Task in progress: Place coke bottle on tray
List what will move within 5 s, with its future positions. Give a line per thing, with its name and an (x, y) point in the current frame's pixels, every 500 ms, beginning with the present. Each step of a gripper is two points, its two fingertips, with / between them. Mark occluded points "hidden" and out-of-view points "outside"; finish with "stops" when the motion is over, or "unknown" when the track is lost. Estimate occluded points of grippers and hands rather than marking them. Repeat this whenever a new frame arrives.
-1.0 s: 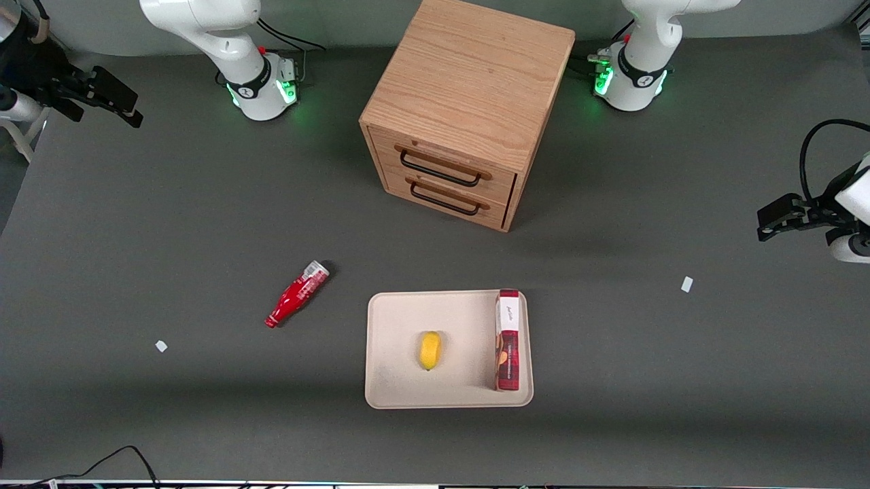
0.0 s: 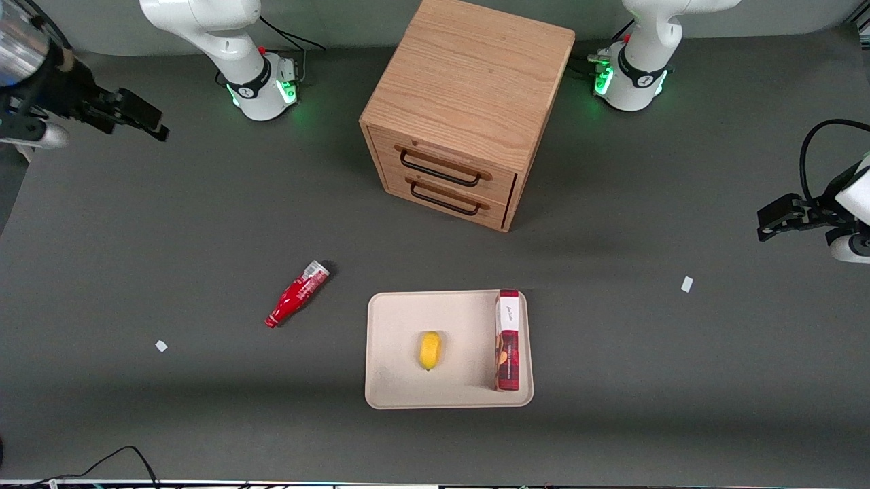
red coke bottle: (298, 293) (298, 293) (298, 293) (298, 293) (298, 293) (276, 290) (235, 280) (273, 291) (352, 344) (375, 352) (384, 352)
gripper: (119, 132)/(168, 139) (228, 205)/(265, 227) (275, 261)/(303, 285) (289, 275)/(315, 297) (295, 282)/(310, 294) (283, 288)/(300, 299) (231, 264)/(255, 272) (268, 276)/(294, 280) (349, 332)/(370, 335) (373, 341)/(392, 345) (374, 338)/(398, 343)

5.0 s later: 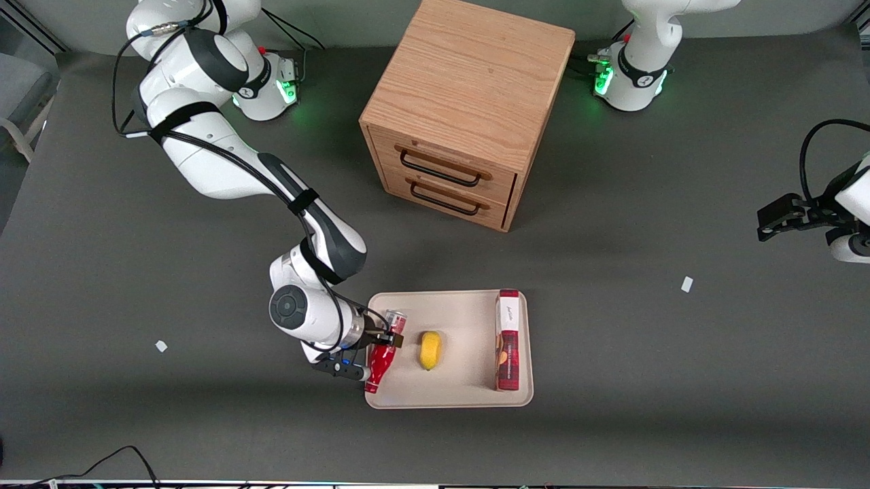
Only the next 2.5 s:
gripper: (373, 338)/(398, 344) (369, 338)/(401, 344) (357, 345)/(391, 352) (254, 289)/(300, 300) (114, 188)/(166, 203) (105, 131)/(154, 144)

